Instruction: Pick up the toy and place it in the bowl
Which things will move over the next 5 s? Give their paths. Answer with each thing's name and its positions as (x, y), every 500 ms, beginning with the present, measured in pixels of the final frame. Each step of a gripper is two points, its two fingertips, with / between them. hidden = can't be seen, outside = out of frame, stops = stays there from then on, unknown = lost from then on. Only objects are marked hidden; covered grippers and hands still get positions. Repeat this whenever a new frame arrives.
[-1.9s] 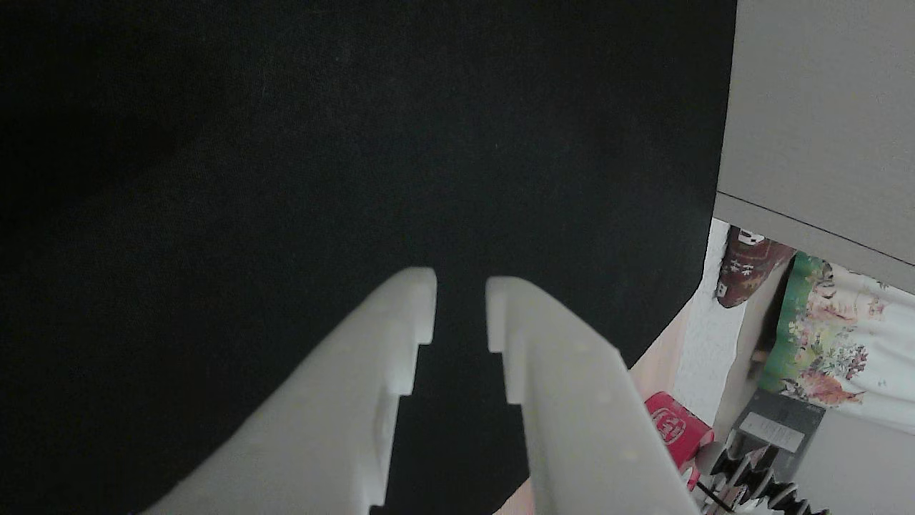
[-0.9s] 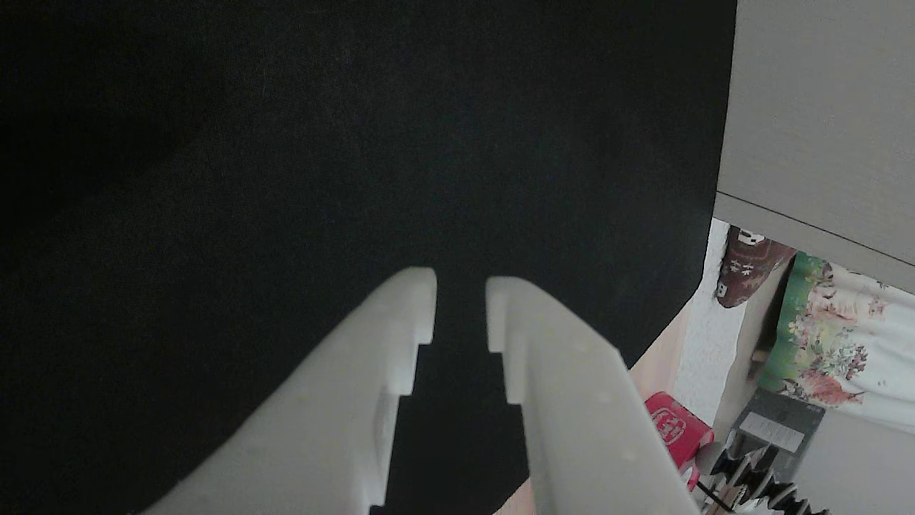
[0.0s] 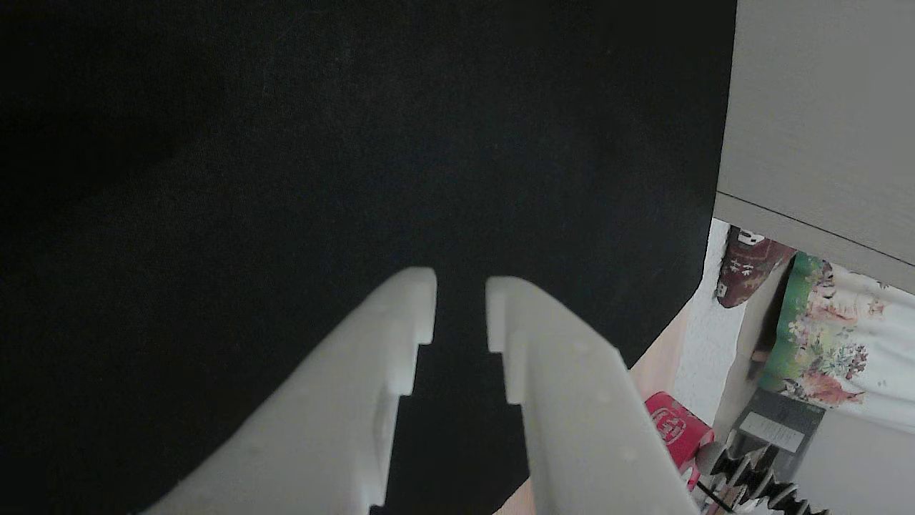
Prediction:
red toy meat cube: hidden hidden hidden hidden hidden (472, 11) (476, 66) (443, 173) (395, 245) (399, 232) (407, 205)

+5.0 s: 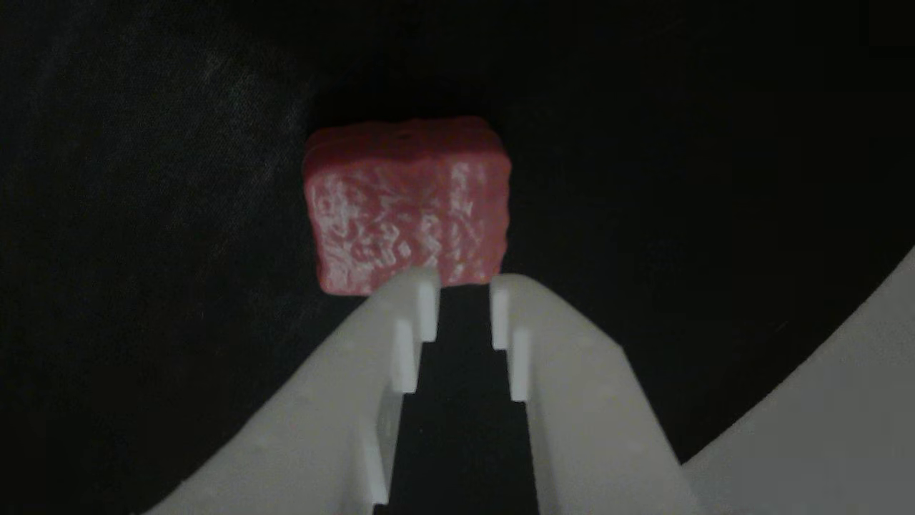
red toy meat cube: (407, 205) (636, 206) (636, 206) (666, 296) (666, 308) (552, 306) (552, 306) (551, 308) (549, 309) (524, 214) (492, 38)
white robot gripper: (429, 269)/(500, 278) (429, 267)/(808, 296) (429, 267)/(808, 296) (429, 269)/(808, 298) (429, 267)/(808, 298) (423, 266)/(686, 285) (423, 265)/(686, 283) (422, 266)/(684, 285) (422, 267)/(682, 286) (424, 267)/(738, 290) (426, 266)/(560, 279)

